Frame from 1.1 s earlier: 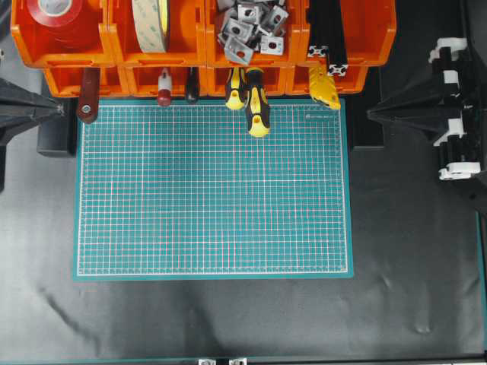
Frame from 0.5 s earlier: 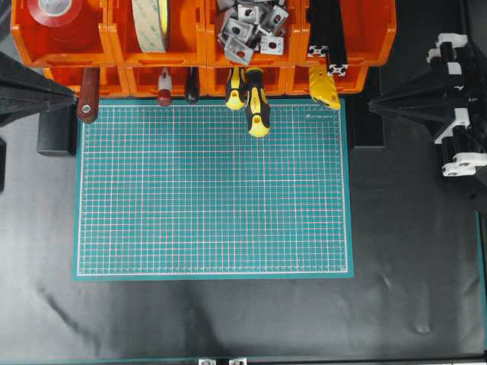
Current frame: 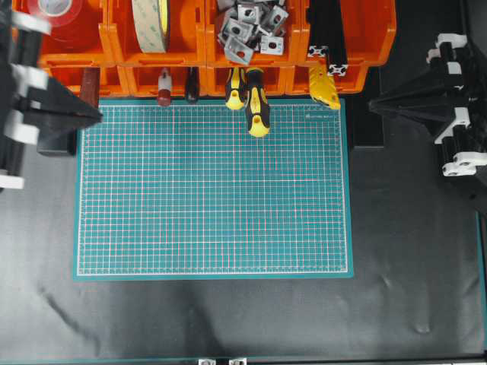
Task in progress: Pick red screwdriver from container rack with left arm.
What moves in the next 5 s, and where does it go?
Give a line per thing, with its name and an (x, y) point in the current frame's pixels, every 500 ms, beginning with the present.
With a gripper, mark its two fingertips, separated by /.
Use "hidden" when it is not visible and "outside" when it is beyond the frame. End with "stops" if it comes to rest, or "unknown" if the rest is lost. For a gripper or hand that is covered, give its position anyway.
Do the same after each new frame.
red screwdriver: (164, 71) (164, 71) (164, 71) (164, 71) (164, 71) (164, 71) (164, 71) (168, 85) (174, 131) (183, 180) (199, 207)
robot's left gripper: (101, 111)/(100, 117) (132, 128)/(132, 133) (157, 136)/(157, 140) (172, 125)/(171, 132) (172, 93)/(170, 140) (166, 68)/(165, 118) (167, 72)/(166, 114) (174, 101)/(173, 120) (178, 139)/(177, 159) (155, 259)/(150, 273) (193, 240)/(184, 251)
robot's right gripper: (376, 109)/(375, 100) (377, 110)/(376, 101) (375, 118)/(374, 109) (380, 127)/(379, 119) (381, 134)/(380, 125) (382, 140)/(381, 131) (383, 141)/(381, 133) (382, 141)/(381, 133) (386, 140)/(384, 132) (397, 136)/(395, 128) (402, 129)/(400, 121)

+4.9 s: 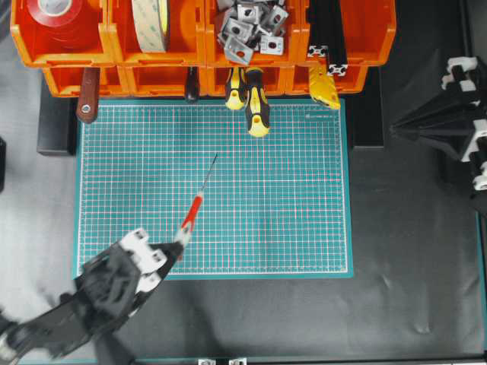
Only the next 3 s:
red screwdriver: (194, 210) (220, 194) (232, 186) (232, 187) (228, 193) (220, 190) (218, 189)
robot's left gripper: (183, 248)/(175, 258) (220, 215)/(210, 226) (226, 211)/(215, 221) (226, 212)/(216, 222) (227, 204)/(203, 241) (211, 188)/(200, 241) (120, 134)/(119, 205)

